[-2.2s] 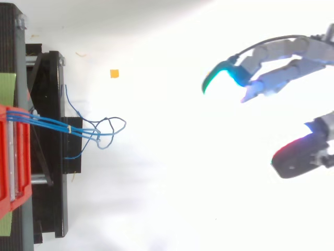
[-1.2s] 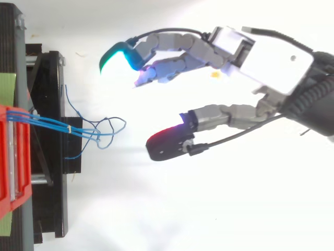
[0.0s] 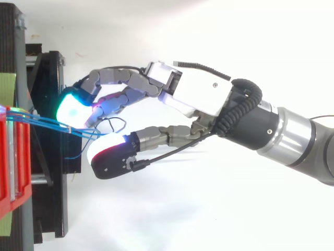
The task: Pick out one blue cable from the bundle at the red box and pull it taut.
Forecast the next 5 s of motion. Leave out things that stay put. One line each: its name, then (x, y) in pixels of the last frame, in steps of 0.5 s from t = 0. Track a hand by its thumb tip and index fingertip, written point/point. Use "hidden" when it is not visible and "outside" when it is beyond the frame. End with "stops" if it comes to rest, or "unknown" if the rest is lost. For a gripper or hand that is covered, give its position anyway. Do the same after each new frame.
blue cable: (79, 130) (79, 131) (79, 133) (80, 136) (80, 143) (79, 149) (78, 154) (78, 159) (79, 163) (83, 168) (89, 165)
blue cable: (85, 133) (85, 135) (85, 137) (85, 141) (84, 148) (82, 154) (82, 160) (81, 165) (83, 170) (87, 175) (92, 171)
blue cable: (76, 134) (76, 136) (76, 137) (76, 140) (76, 147) (76, 153) (76, 159) (76, 164) (78, 170) (82, 175) (88, 172)
robot hand with glowing fingertips: (90, 163)/(65, 124) (88, 165)/(64, 134) (86, 168)/(64, 143) (85, 171)/(63, 150) (84, 171)/(62, 158) (83, 170)/(62, 166) (83, 175)/(63, 173) (84, 181)/(65, 181) (86, 186)/(68, 188) (93, 191)/(75, 194) (98, 185)/(80, 190)

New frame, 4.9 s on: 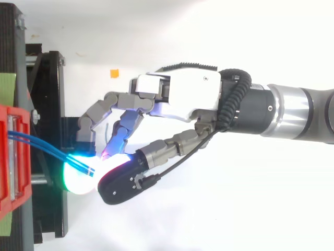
blue cable: (87, 167) (94, 160) (97, 155) (97, 152) (98, 152) (98, 152) (98, 150) (99, 146) (101, 144) (103, 145) (105, 145)
blue cable: (91, 173) (97, 167) (99, 163) (99, 161) (99, 160) (100, 161) (100, 159) (100, 155) (102, 152) stops
blue cable: (86, 173) (93, 168) (95, 165) (96, 163) (96, 163) (97, 164) (97, 163) (97, 159) (99, 155) (100, 155) (101, 154)
robot hand with glowing fingertips: (97, 187)/(79, 192) (102, 179)/(85, 184) (104, 174)/(87, 180) (105, 171)/(88, 177) (105, 170)/(88, 177) (106, 171)/(89, 178) (107, 168)/(90, 180) (107, 162)/(90, 181) (108, 156)/(89, 180) (108, 156)/(90, 178) (108, 157)/(92, 172)

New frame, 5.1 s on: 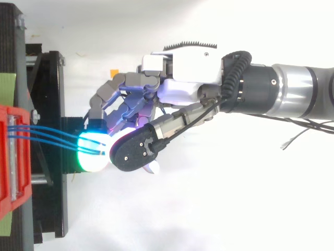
blue cable: (105, 145) (106, 134) (108, 131) (112, 133) (115, 133) (116, 132) (119, 132) (122, 131) (122, 127) (123, 124) (126, 126)
blue cable: (104, 153) (105, 143) (107, 144) (110, 153) (112, 160) (114, 157) (117, 152) (120, 154) (120, 146) (120, 140) (123, 143)
blue cable: (102, 154) (103, 145) (104, 145) (107, 155) (110, 162) (111, 160) (114, 156) (117, 156) (117, 147) (117, 140) (120, 144)
robot hand with glowing fingertips: (109, 158)/(93, 170) (110, 149)/(95, 158) (112, 150)/(97, 155) (120, 160)/(102, 156) (127, 165)/(107, 157) (127, 164)/(108, 156) (130, 163)/(113, 157) (136, 163)/(119, 157) (132, 147)/(119, 153) (130, 137)/(120, 150) (137, 150)/(125, 151)

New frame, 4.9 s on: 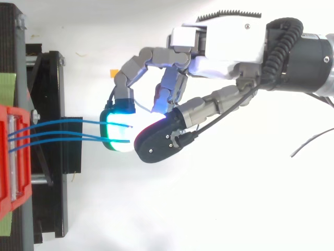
blue cable: (125, 125) (130, 127) (133, 127) (132, 124) (131, 120) (129, 120) (131, 118) (132, 119) (132, 121) stops
blue cable: (122, 141) (126, 150) (128, 153) (127, 149) (126, 142) (125, 138) (128, 134) (129, 133) (129, 133) (129, 133) (128, 136)
blue cable: (119, 141) (123, 154) (125, 157) (118, 159) (107, 165) (87, 154) (81, 152) stops
robot hand with glowing fingertips: (133, 148)/(123, 151) (150, 160)/(134, 151) (154, 161)/(137, 151) (151, 155)/(137, 150) (147, 144)/(135, 147) (142, 131)/(136, 147) (146, 128)/(142, 140) (149, 131)/(143, 138) (152, 136)/(142, 137) (154, 142)/(141, 136) (156, 150)/(138, 135)

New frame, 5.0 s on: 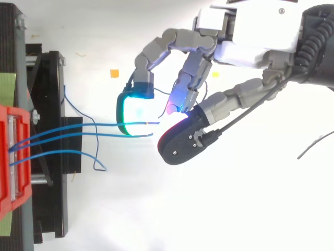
blue cable: (131, 123) (131, 125) (130, 124) (130, 122) (132, 120) (134, 121) (136, 122) (138, 123) (137, 122) (137, 117) (136, 112)
robot hand with glowing fingertips: (156, 150)/(138, 135) (155, 149)/(140, 136) (154, 147)/(140, 136) (153, 145)/(139, 135) (152, 143)/(141, 134) (154, 143)/(144, 134) (158, 143)/(148, 135) (160, 144)/(151, 136) (159, 143)/(151, 136) (158, 139)/(151, 135) (157, 134)/(151, 133)

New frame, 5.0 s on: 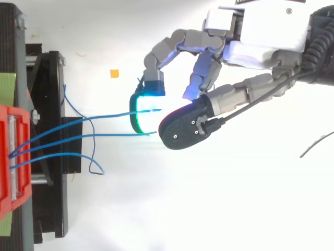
blue cable: (136, 112) (136, 112) (136, 111) (136, 111) (138, 111) (142, 112) (146, 114) (148, 115) (148, 112) (146, 125) (146, 125)
blue cable: (132, 134) (132, 134) (132, 134) (132, 134) (116, 139) (89, 148) (80, 149) (81, 145) stops
robot hand with glowing fingertips: (157, 134)/(151, 133) (159, 132)/(152, 133) (160, 130)/(152, 132) (156, 127)/(153, 132) (159, 125)/(157, 133) (165, 125)/(163, 133) (172, 126)/(170, 134) (175, 127)/(174, 135) (174, 127)/(171, 135) (170, 142)/(164, 145) (170, 143)/(163, 145)

